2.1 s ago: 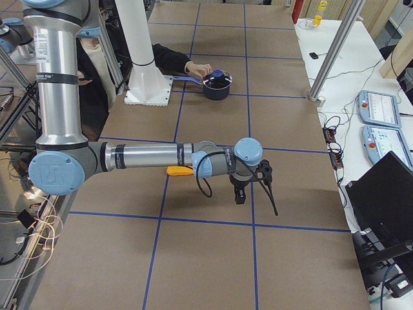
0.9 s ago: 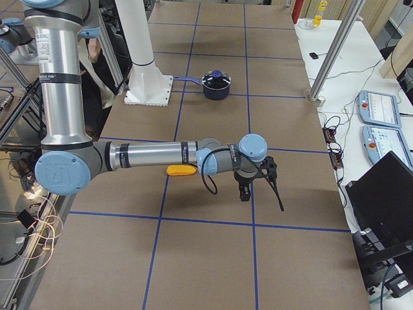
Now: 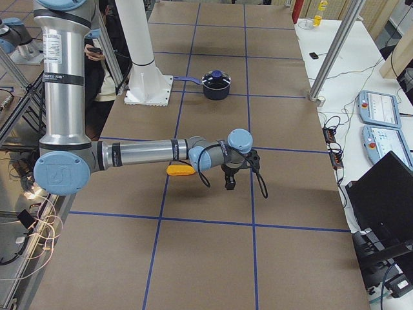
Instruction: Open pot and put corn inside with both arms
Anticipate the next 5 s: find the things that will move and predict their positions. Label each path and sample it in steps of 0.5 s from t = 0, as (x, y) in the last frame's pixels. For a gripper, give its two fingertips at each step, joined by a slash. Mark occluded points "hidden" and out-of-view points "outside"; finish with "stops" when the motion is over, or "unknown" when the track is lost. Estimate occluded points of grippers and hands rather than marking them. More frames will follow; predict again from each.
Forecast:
yellow corn cob: (181, 170) (181, 170) (181, 170) (181, 170) (181, 170) (181, 170) (182, 170) (183, 168) (186, 164) (199, 155) (214, 145)
robot's left gripper: outside/(233, 3) (239, 6)/(238, 9) (238, 8)/(238, 12) (237, 14)/(237, 18) (236, 17)/(237, 22) (236, 18)/(236, 23) (236, 19)/(236, 24) (235, 20)/(236, 25) (236, 21)/(237, 27) (229, 34)/(231, 40) (223, 45)/(225, 52)
robot's right gripper: (224, 167)/(227, 186) (209, 163)/(211, 181) (198, 158)/(199, 176) (196, 156)/(196, 173) (190, 157)/(191, 173) (187, 160)/(187, 176) (185, 164)/(186, 174) (185, 165)/(186, 172) (188, 160)/(188, 167) (202, 150)/(202, 157) (218, 141)/(219, 148)

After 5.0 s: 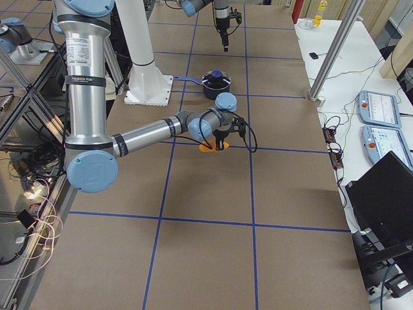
yellow corn cob: (214, 146) (218, 139) (223, 133) (225, 131) (225, 131) (226, 129) (229, 119) (232, 110) (232, 98) (227, 84) (224, 75)
glass lid with blue knob: (217, 79) (217, 79) (217, 79) (217, 79) (217, 79) (217, 78) (215, 72) (214, 66) (214, 58) (217, 46) (220, 38)
robot's left gripper: (223, 44)/(225, 51) (220, 54)/(221, 62) (219, 63)/(221, 71) (219, 68)/(220, 76) (216, 71)/(217, 79) (215, 73)/(216, 79) (215, 73)/(215, 79) (214, 64)/(213, 70) (216, 53)/(214, 58) (219, 44)/(217, 49) (222, 36)/(219, 41)
robot's right gripper: (217, 142)/(218, 149) (226, 131)/(227, 137) (228, 128)/(228, 135) (228, 128)/(229, 135) (228, 128)/(229, 135) (228, 128)/(229, 134) (229, 126)/(230, 133) (235, 110)/(236, 117) (237, 97)/(237, 103) (232, 81)/(232, 87) (226, 73)/(226, 78)

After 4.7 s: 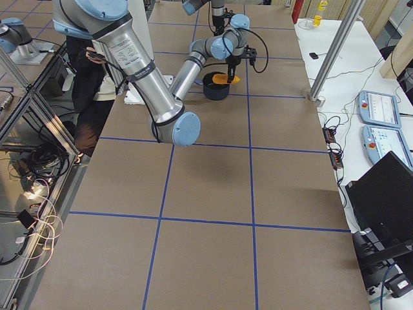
yellow corn cob: (226, 79) (222, 73) (222, 74) (220, 77) (218, 80) (217, 83) (216, 86) hidden hidden hidden hidden
robot's left gripper: (220, 41)/(218, 46) (223, 35)/(220, 39) (223, 35)/(220, 38) (223, 32)/(220, 35) (223, 32)/(220, 35) (222, 29)/(219, 33) (223, 29)/(219, 32) (223, 31)/(220, 35) (224, 33)/(221, 36) stops
robot's right gripper: (229, 78)/(229, 83) (226, 71)/(225, 76) (226, 72)/(226, 76) (223, 76)/(223, 80) (220, 77)/(220, 81) (231, 68)/(231, 79) (244, 77)/(245, 90) (248, 96)/(252, 111) (249, 105)/(253, 120) stops

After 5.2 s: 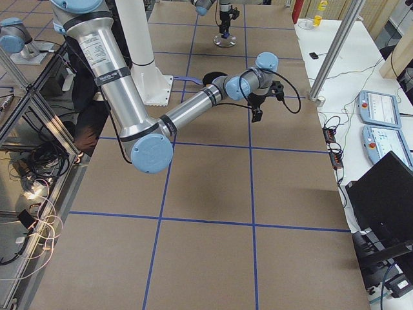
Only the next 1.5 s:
robot's left gripper: (226, 33)/(222, 37) (230, 23)/(225, 27) (230, 5)/(226, 9) outside
robot's right gripper: (249, 106)/(254, 121) (253, 108)/(256, 125) (252, 133)/(255, 151) (246, 155)/(248, 176)

